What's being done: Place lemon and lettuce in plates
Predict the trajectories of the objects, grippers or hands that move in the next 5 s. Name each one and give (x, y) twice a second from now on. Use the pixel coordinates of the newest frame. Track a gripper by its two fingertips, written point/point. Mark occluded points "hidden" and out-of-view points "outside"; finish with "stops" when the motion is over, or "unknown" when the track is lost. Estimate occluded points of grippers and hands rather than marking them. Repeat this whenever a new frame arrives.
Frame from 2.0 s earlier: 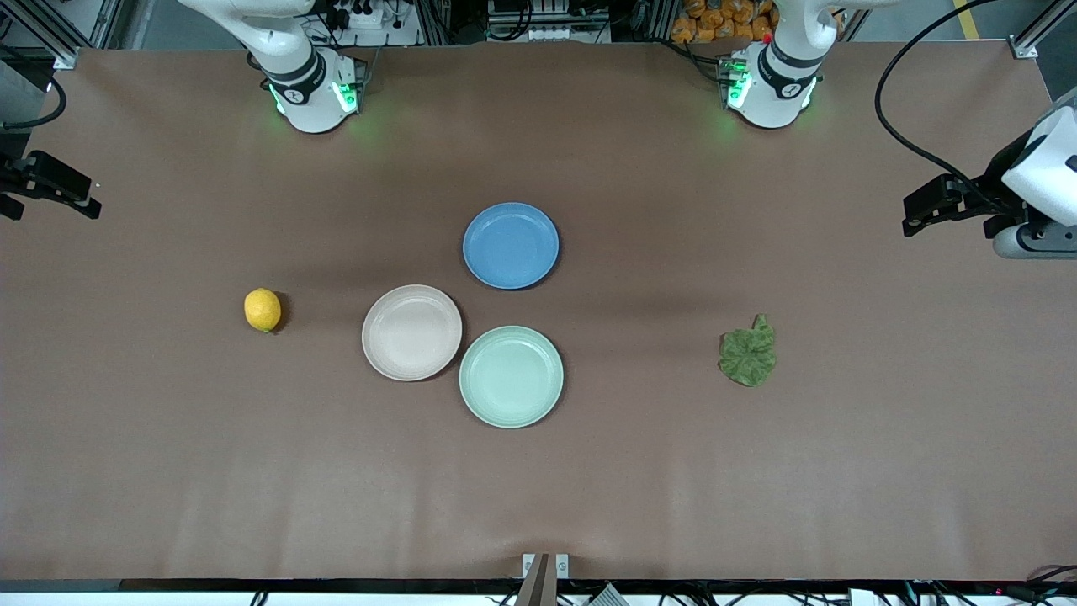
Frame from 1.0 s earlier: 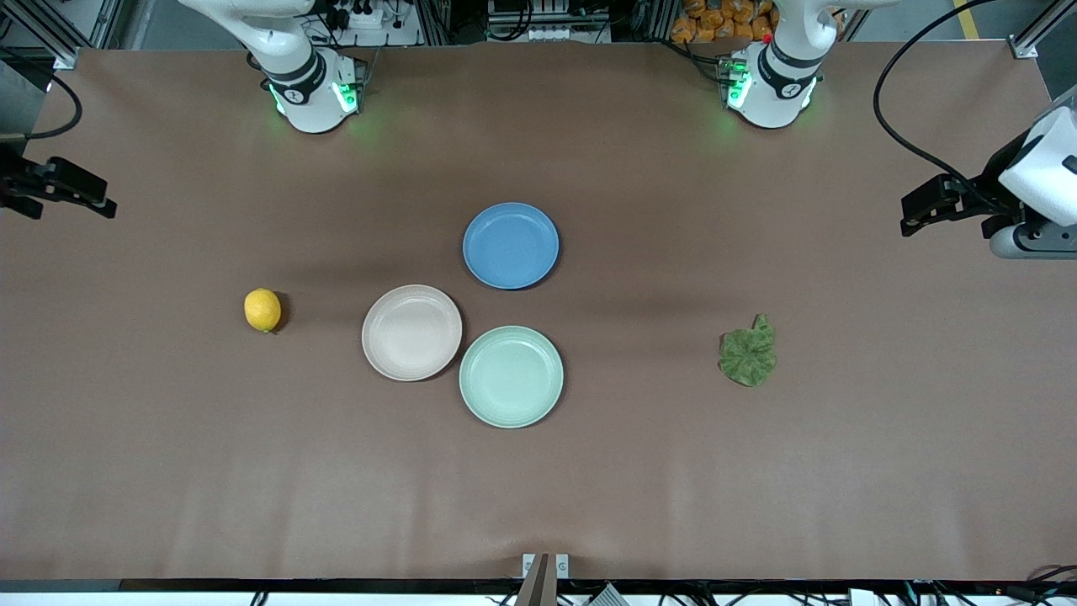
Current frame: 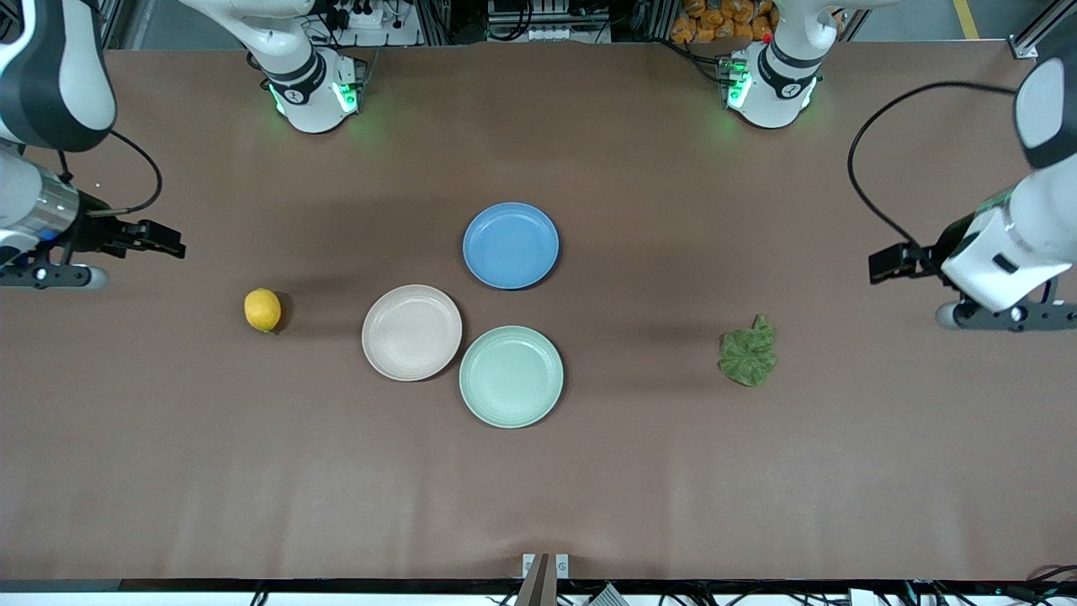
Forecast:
yellow lemon: (262, 310) (262, 310) (262, 310) (262, 310) (262, 310) (262, 310) (262, 310) (259, 311) (263, 313) (283, 312) (311, 315)
robot's left gripper: (874, 278)/(941, 279) (849, 317)/(908, 317) (811, 340)/(864, 340) (774, 353)/(821, 352) (746, 356)/(791, 356) (737, 360)/(780, 360) (725, 361)/(768, 360) (735, 365)/(758, 365) (752, 368)/(753, 368) (759, 374)/(760, 374) (735, 383)/(736, 383)
robot's right gripper: (127, 252)/(181, 252) (142, 252)/(194, 251) (163, 267)/(214, 265) (199, 292)/(247, 288) (218, 312)/(265, 305) (225, 314)/(269, 307) (242, 320)/(284, 314) (238, 318)/(275, 311) (247, 316)/(276, 310) (268, 315)/(298, 310) (296, 318)/(328, 318)

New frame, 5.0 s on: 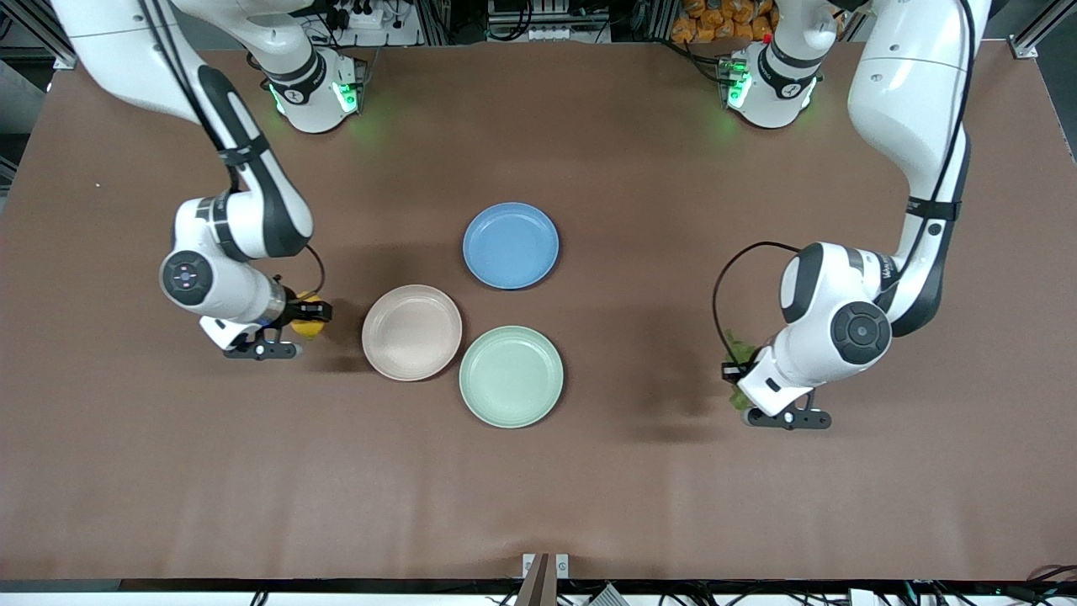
yellow lemon: (308, 315) (351, 320) (379, 326) (397, 330) stops
green lettuce leaf: (742, 370) (680, 364) (618, 364) (570, 365) (544, 361) (537, 362) (536, 364) (538, 366) (535, 369) stops
robot's left gripper: (739, 383)/(740, 383) (674, 377)/(676, 377) (608, 373)/(609, 373) (566, 373)/(567, 373) (537, 367)/(538, 367) (531, 371)/(533, 371) (524, 376)/(544, 374) (518, 378)/(558, 373) (544, 376)/(586, 370) (576, 380)/(620, 374) (609, 386)/(654, 379)
robot's right gripper: (293, 317)/(324, 317) (340, 319)/(370, 323) (370, 322)/(399, 330) (375, 323)/(413, 335) (358, 325)/(400, 336) (329, 328)/(371, 337) (303, 323)/(345, 329) (276, 319)/(320, 323) (263, 314)/(305, 318) (258, 295)/(301, 298) (254, 280)/(298, 283)

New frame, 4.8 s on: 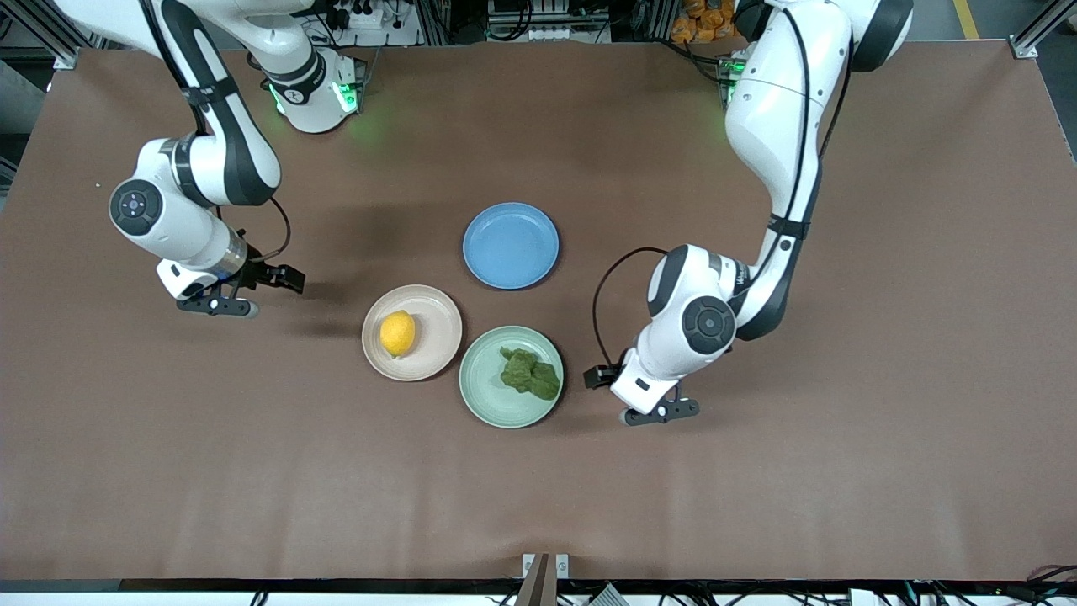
robot's left gripper: (593, 385)/(637, 378) (629, 392)/(674, 385) (675, 390)/(722, 387) (744, 387)/(793, 385) (777, 370)/(831, 368) (813, 341)/(873, 338) (845, 299)/(909, 297) (875, 279)/(940, 275) (886, 271)/(952, 267) (903, 265)/(969, 260) (906, 255)/(975, 250)
robot's right gripper: (256, 285)/(299, 289) (251, 274)/(295, 277) (241, 270)/(286, 273) (204, 258)/(252, 262) (147, 228)/(203, 233) (66, 193)/(131, 200) (47, 192)/(113, 199) (36, 206)/(102, 215) stops

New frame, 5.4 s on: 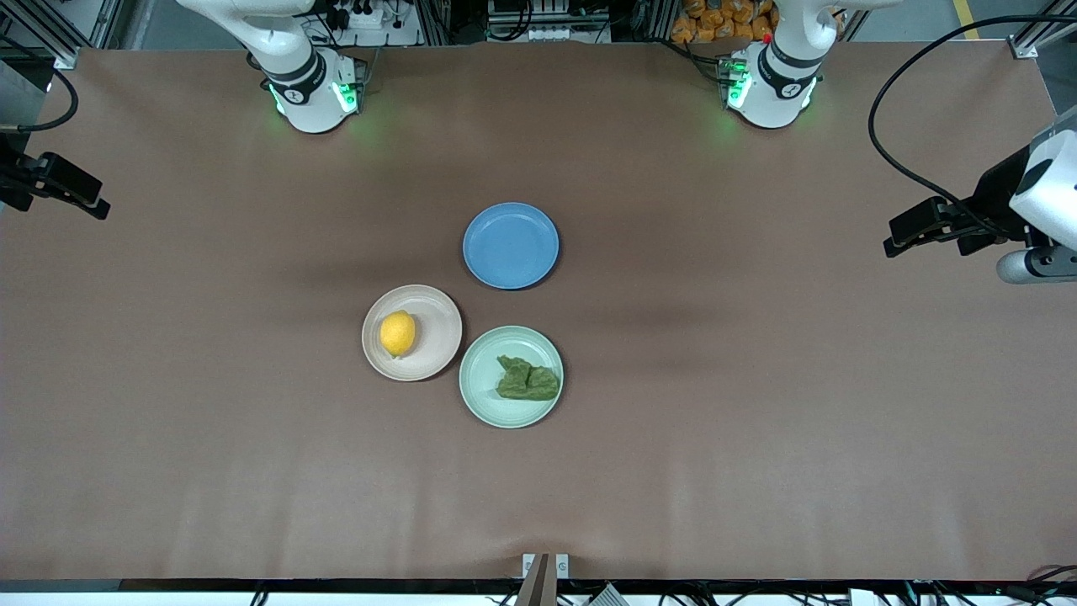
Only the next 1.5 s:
robot's right gripper: (33, 206)/(104, 213) (25, 203)/(95, 212) (33, 202)/(101, 209) (56, 204)/(121, 207)

